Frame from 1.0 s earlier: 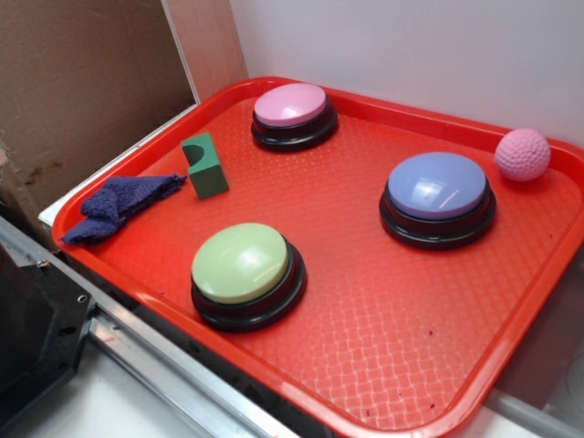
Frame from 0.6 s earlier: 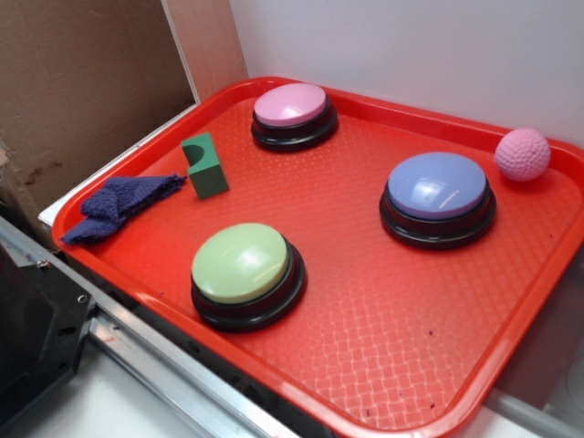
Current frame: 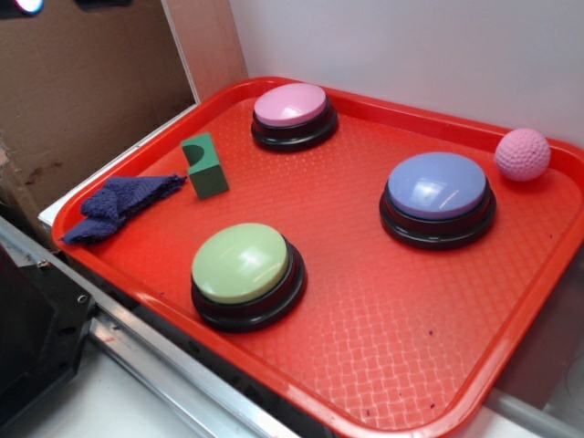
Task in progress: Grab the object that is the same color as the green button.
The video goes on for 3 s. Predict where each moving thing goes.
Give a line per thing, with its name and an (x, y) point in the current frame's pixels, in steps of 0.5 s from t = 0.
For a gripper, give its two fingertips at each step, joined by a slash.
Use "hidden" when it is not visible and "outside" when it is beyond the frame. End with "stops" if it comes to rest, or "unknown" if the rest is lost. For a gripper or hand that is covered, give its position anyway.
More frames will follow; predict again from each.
green notched block: (204, 166) (204, 166) (204, 166) (205, 167) (207, 173) (196, 149) (176, 54)
robot's right gripper: (45, 17)/(119, 8) (126, 79)/(199, 59) (156, 137)/(219, 113) (176, 175)/(236, 154) (194, 182)/(233, 169) (192, 172)/(225, 167) (183, 67)/(218, 67)

